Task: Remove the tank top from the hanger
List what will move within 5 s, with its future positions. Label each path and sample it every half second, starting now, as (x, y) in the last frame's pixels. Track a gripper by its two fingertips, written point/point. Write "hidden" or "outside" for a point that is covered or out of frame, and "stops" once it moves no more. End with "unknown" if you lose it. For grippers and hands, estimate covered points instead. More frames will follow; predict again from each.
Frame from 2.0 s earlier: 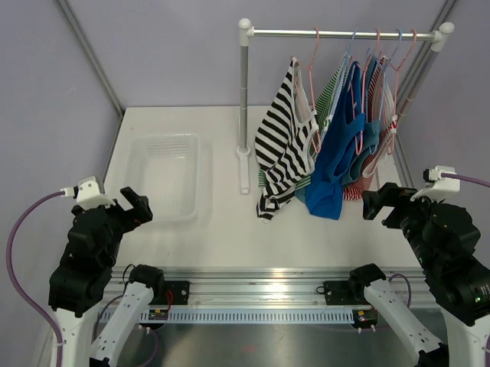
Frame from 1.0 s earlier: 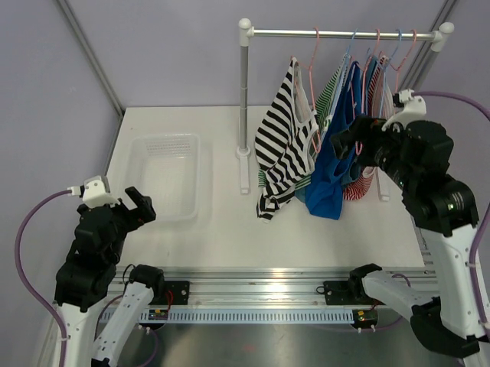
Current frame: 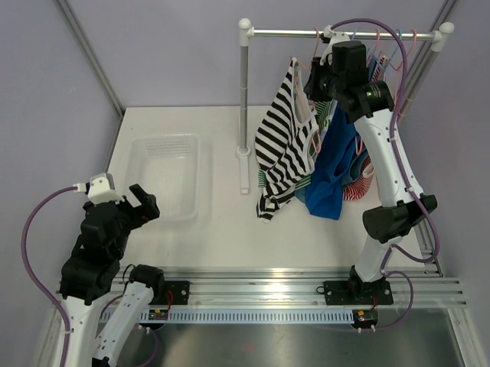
black and white striped tank top: (285, 145) (286, 144) (293, 149) (298, 181) (306, 212) (306, 219) (305, 219) (305, 218) (303, 217) (292, 210) (284, 214)
pink wire hanger: (309, 93) (309, 89) (315, 99) (318, 156) (327, 195) (328, 202) (327, 203) (325, 203) (323, 202) (318, 208) (311, 195)
robot's left gripper: (124, 206)/(153, 196) (124, 207)/(153, 196) (125, 207)/(153, 197) (159, 176)/(185, 172) (244, 161)/(274, 173) (262, 161)/(283, 170) (264, 160)/(278, 165) (268, 163)/(282, 168) (271, 165)/(278, 167) (242, 157)/(242, 157) (230, 175)/(230, 175)
robot's right gripper: (306, 89)/(309, 89) (307, 85)/(307, 85) (312, 95)/(312, 95) (316, 156)/(316, 156) (325, 194)/(325, 194) (325, 200)/(325, 200) (323, 201)/(323, 201) (320, 199)/(321, 199) (319, 198)/(319, 198) (319, 209)/(319, 209) (307, 213)/(308, 213)

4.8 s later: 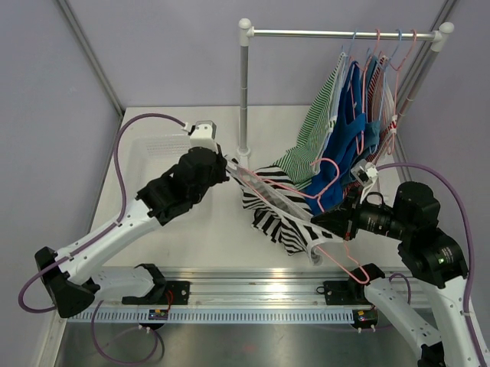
black and white striped tank top: (284, 208) (285, 225) (282, 235) (280, 236) (280, 236) (280, 236) (280, 236) (280, 236) (272, 240) (222, 189) (172, 168)
pink wire hanger: (310, 213) (314, 161) (321, 130) (317, 100) (308, 77) (307, 84) stops
robot's left gripper: (225, 160)/(225, 160) (247, 206)/(247, 206) (210, 211)/(228, 216) (184, 207)/(212, 216) (183, 209)/(210, 218) (187, 208)/(215, 216) (245, 198)/(272, 210) (270, 224)/(292, 238) (270, 230)/(270, 230) (219, 161)/(219, 161) (153, 133)/(153, 133)
robot's right gripper: (312, 217)/(312, 217) (308, 179)/(308, 179) (327, 136)/(327, 136) (314, 97)/(314, 97) (305, 77)/(305, 77) (298, 84)/(323, 85) (332, 128)/(362, 123) (329, 183)/(351, 169) (329, 195)/(351, 179) stops

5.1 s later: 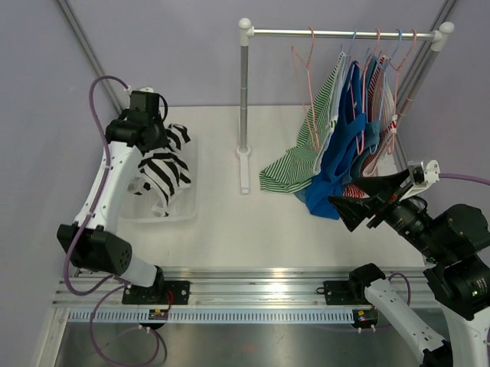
black and white striped tank top: (162, 167) (170, 181) stops
green and white striped tank top: (309, 139) (309, 139) (309, 139) (308, 139) (306, 138) (307, 135) (312, 149) (319, 180) (324, 218) (326, 225) (322, 224)
light blue wire hanger: (339, 90) (339, 90) (338, 90) (336, 90) (334, 89) (338, 81) (342, 103) (348, 152) (349, 203) (353, 213) (354, 215)
robot's left gripper: (158, 143)/(158, 143) (146, 161)/(174, 154) (138, 187)/(167, 181) (150, 189)/(177, 186) (153, 189)/(181, 187) (153, 189)/(181, 187) (156, 188)/(183, 187) (200, 174)/(226, 183) (283, 156)/(314, 180) (304, 162)/(321, 175) (299, 162)/(299, 162)
robot's right gripper: (330, 194)/(352, 177) (332, 150)/(360, 147) (323, 105)/(349, 108) (328, 94)/(342, 95) (337, 92)/(337, 92) (341, 83)/(341, 83) (345, 105)/(345, 105) (353, 171)/(353, 171) (358, 212)/(358, 212) (360, 220)/(360, 220) (360, 221)/(360, 221)

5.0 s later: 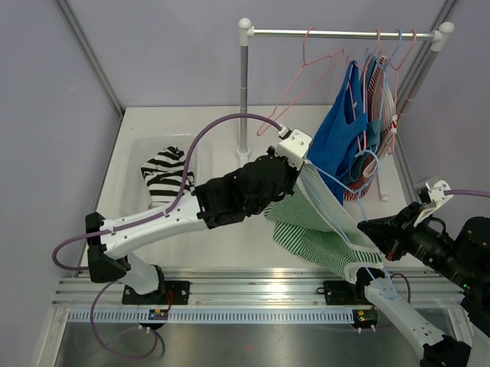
green and white striped tank top: (322, 224) (302, 218) (297, 231) (284, 243) (276, 245) (276, 245) (276, 245) (276, 245) (276, 245) (276, 246) (231, 209)
light blue wire hanger: (354, 215) (328, 213) (323, 169) (354, 134) (356, 131) (336, 99) (327, 84) (324, 86) (325, 86) (319, 86) (324, 88)
robot's left gripper: (298, 162)/(298, 162) (245, 155)/(245, 155) (253, 191)/(253, 191) (233, 213)/(235, 214) (186, 199)/(216, 206) (171, 206)/(200, 216) (174, 205)/(203, 214) (233, 202)/(260, 215) (274, 227)/(297, 242) (284, 240)/(284, 240) (230, 183)/(231, 183)
robot's right gripper: (360, 221)/(360, 221) (348, 223)/(348, 223) (335, 202)/(335, 202) (374, 151)/(374, 151) (354, 142)/(354, 142) (332, 83)/(332, 83) (318, 95)/(333, 94) (342, 110)/(377, 109) (339, 182)/(366, 171) (335, 197)/(360, 184) (334, 198)/(359, 184)

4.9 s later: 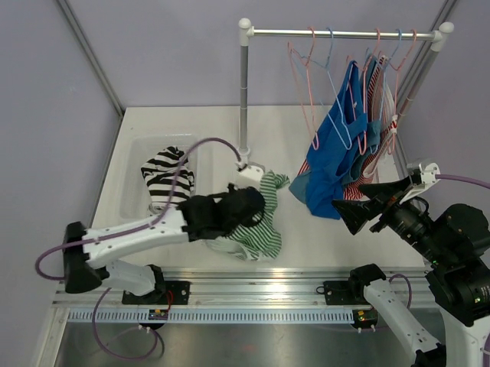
green and white striped tank top: (250, 219) (181, 182) (162, 175) (164, 180) stops
bright blue tank top: (334, 148) (334, 148) (334, 148) (334, 148) (334, 148) (334, 148) (333, 148) (332, 148) (334, 145) (339, 156) (345, 187)
pink wire hanger: (361, 93) (361, 93) (361, 93) (361, 93) (361, 93) (361, 93) (359, 93) (356, 92) (357, 92) (363, 120) (372, 172)
robot's left gripper: (248, 203)/(248, 203) (157, 138)/(158, 138) (172, 153)/(172, 153) (171, 179)/(172, 179) (146, 151)/(172, 143) (145, 171)/(173, 168) (151, 184)/(179, 182) (154, 184)/(181, 182) (154, 183)/(182, 182) (161, 182)/(187, 183) (204, 171)/(229, 180)
robot's right gripper: (334, 199)/(359, 185) (334, 197)/(358, 182) (332, 201)/(355, 184) (335, 195)/(359, 181) (342, 135)/(374, 139) (354, 96)/(380, 100) (353, 96)/(363, 96) (355, 96)/(355, 96) (354, 90)/(354, 90) (361, 124)/(361, 124) (377, 186)/(377, 186)

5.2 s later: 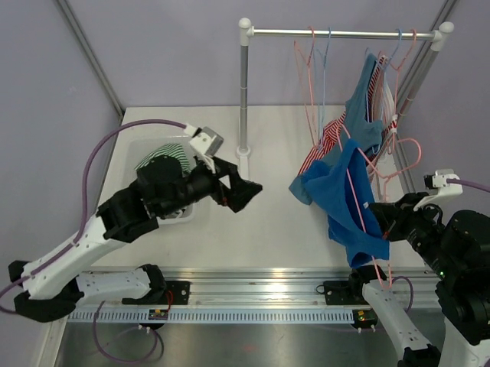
bright blue tank top: (348, 203) (342, 223) (333, 224) (304, 216) (288, 230) (272, 244) (264, 252) stops
pink wire hanger: (375, 195) (360, 222) (350, 225) (328, 216) (350, 175) (373, 135) (384, 146) (360, 137) (350, 100) (335, 87) (328, 86)
robot's left gripper: (239, 168)/(262, 186) (301, 169)/(324, 191) (301, 167)/(302, 168) (220, 154)/(221, 154) (217, 183)/(218, 183) (240, 216)/(241, 216) (216, 204)/(231, 209) (179, 199)/(207, 210) stops
robot's right gripper: (373, 203)/(373, 203) (355, 223)/(355, 223) (350, 228)/(350, 228) (334, 232)/(334, 232) (305, 210)/(305, 210) (303, 142)/(303, 142) (378, 166)/(378, 166) (347, 139)/(347, 139) (351, 99)/(351, 99) (332, 90)/(332, 90) (322, 93)/(336, 94)

